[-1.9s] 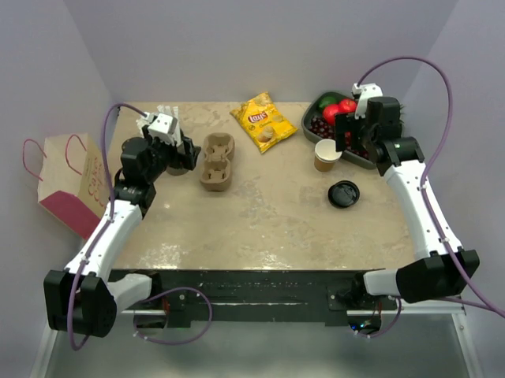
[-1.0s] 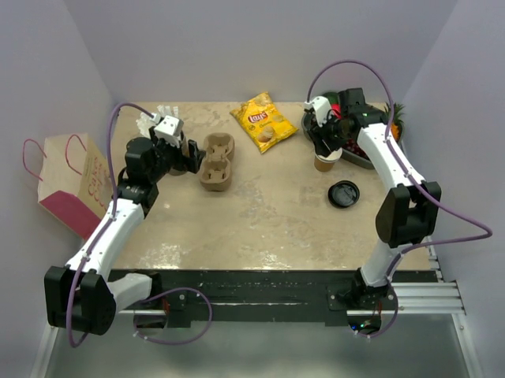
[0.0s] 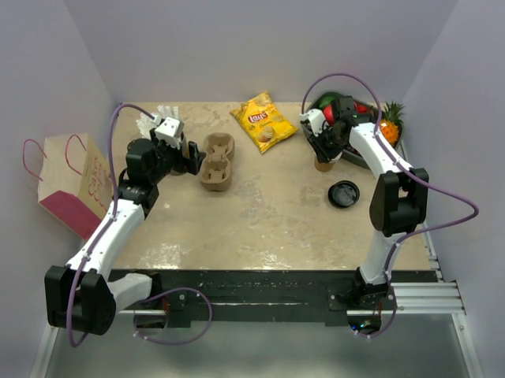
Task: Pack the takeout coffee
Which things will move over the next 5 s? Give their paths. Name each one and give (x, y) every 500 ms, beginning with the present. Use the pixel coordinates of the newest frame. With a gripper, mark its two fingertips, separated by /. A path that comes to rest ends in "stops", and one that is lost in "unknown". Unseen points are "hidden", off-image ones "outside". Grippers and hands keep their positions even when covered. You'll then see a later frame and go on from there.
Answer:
brown paper cup: (327, 154) (327, 154) (327, 154) (327, 154) (327, 154) (327, 154) (326, 154) (323, 148) (320, 144) (317, 143) (313, 143)
brown paper cup: (326, 157) (326, 157) (326, 157) (326, 157) (326, 157) (326, 157) (325, 157) (322, 150) (319, 146) (316, 144) (313, 144)
robot's right gripper: (320, 161)/(324, 157) (320, 162)/(323, 160) (321, 153)/(323, 151) (319, 156)/(323, 152) (319, 159)/(322, 156) (320, 158)/(322, 156) (320, 156)/(321, 156) (314, 151)/(315, 151) (311, 150)/(311, 150) (313, 144)/(313, 144) (306, 142)/(307, 142)

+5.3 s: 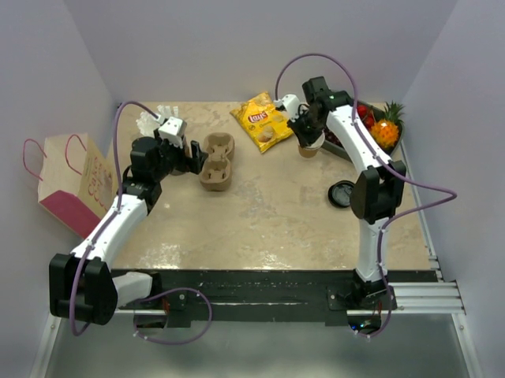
brown paper cup: (311, 143) (316, 148) (318, 145) (315, 147) (312, 144) (317, 143) (322, 149) (322, 153) (320, 158) stops
brown paper cup: (310, 144) (314, 151) (317, 148) (314, 149) (312, 146) (316, 145) (321, 150) (320, 155) (319, 160) stops
robot's left gripper: (184, 145)/(207, 154) (184, 146)/(207, 155) (185, 146)/(208, 155) (185, 146)/(208, 155) (186, 147)/(209, 156) (235, 140)/(254, 153) (275, 152)/(290, 147) (292, 156)/(304, 148) (295, 160)/(308, 152) stops
robot's right gripper: (303, 145)/(303, 145) (311, 147)/(312, 146) (311, 145)/(311, 144) (309, 147)/(310, 146) (306, 141)/(306, 141) (313, 143)/(313, 143) (317, 143)/(317, 143) (316, 154)/(316, 153) (314, 156)/(314, 156) stops

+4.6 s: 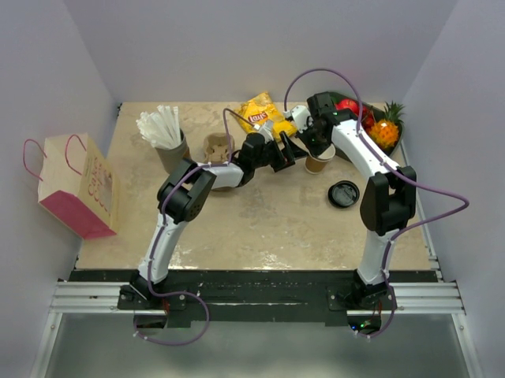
brown paper cup: (320, 157) (320, 157) (320, 155) (320, 140) (318, 131) (293, 175) (275, 202) (272, 206) stops
robot's left gripper: (295, 162)/(308, 154) (296, 163)/(309, 154) (294, 165)/(308, 156) (295, 164)/(310, 155) (294, 151)/(309, 146) (234, 96)/(255, 97) (218, 90)/(243, 98) (218, 93)/(243, 102) (222, 101)/(245, 112) (227, 102)/(248, 113) (227, 102)/(248, 113)
robot's right gripper: (313, 154)/(313, 154) (311, 155)/(312, 155) (311, 155)/(312, 155) (312, 142)/(312, 142) (317, 129)/(317, 129) (291, 170)/(292, 170) (273, 212)/(273, 212) (277, 211)/(276, 200) (338, 176)/(342, 172) (355, 191)/(360, 189) (357, 189)/(360, 187)

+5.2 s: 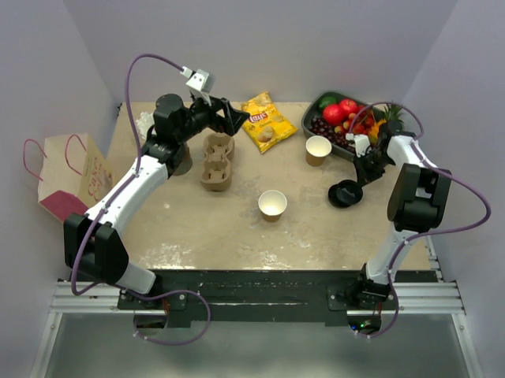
black plastic cup lid: (348, 192) (351, 183) (308, 173) (281, 180) (272, 187) (272, 191) (273, 194) (275, 200) (278, 206) (275, 199) (275, 200)
robot's left gripper: (227, 102)/(248, 113) (227, 104)/(248, 116) (229, 134)/(248, 148) (218, 139)/(239, 152) (227, 147)/(246, 157) (232, 145)/(250, 155) (237, 150)/(253, 160) (247, 156)/(262, 168) (249, 160)/(262, 172) (249, 161)/(263, 173) (250, 166)/(262, 178)
robot's right gripper: (358, 187)/(359, 186) (362, 176)/(363, 176) (319, 159)/(319, 158) (284, 172)/(285, 171) (275, 175)/(275, 175) (276, 181)/(276, 180) (276, 183)/(276, 183) (278, 190)/(278, 189) (280, 196)/(280, 195) (277, 187)/(278, 186) (280, 191)/(280, 191)

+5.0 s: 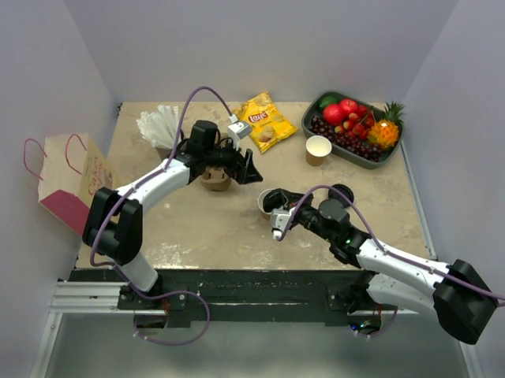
black plastic cup lid: (275, 200) (275, 200) (275, 199) (276, 199) (275, 200) (272, 202) (271, 208) (275, 238) (277, 252) stops
robot's left gripper: (250, 166)/(262, 178) (250, 167)/(262, 179) (250, 167)/(262, 179) (252, 169)/(264, 181) (253, 172)/(264, 184) (258, 181)/(268, 194) (257, 187)/(267, 199) (257, 187)/(267, 199) (245, 178)/(258, 193) (218, 171)/(235, 183) (212, 167)/(230, 179)
robot's right gripper: (280, 191)/(280, 191) (280, 192)/(280, 192) (278, 188)/(278, 187) (281, 192)/(281, 191) (281, 195)/(281, 194) (281, 203)/(281, 202) (282, 208)/(283, 205) (281, 209)/(281, 207) (287, 238)/(284, 225) (292, 259)/(285, 251) (289, 257)/(283, 252)

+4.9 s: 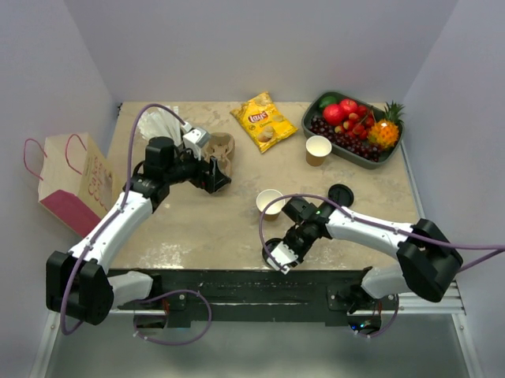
black plastic cup lid: (276, 252) (278, 253) (281, 253) (282, 253) (282, 253) (275, 239) (267, 220) (272, 194) (269, 201) (282, 193) (272, 199)
robot's left gripper: (212, 167)/(230, 179) (211, 167)/(229, 179) (211, 170)/(228, 180) (211, 172)/(228, 182) (211, 171)/(228, 182) (211, 172)/(228, 182) (214, 181)/(230, 191) (211, 178)/(230, 189) (221, 183)/(239, 197) (237, 184)/(252, 201) (239, 181)/(254, 199)
robot's right gripper: (288, 256)/(282, 251) (289, 254)/(282, 248) (292, 258)/(285, 253) (294, 259)/(287, 253) (298, 261)/(291, 256) (290, 253)/(290, 253) (275, 234)/(274, 233) (276, 198)/(275, 197) (273, 200)/(273, 200) (281, 197)/(281, 197) (276, 199)/(276, 199)

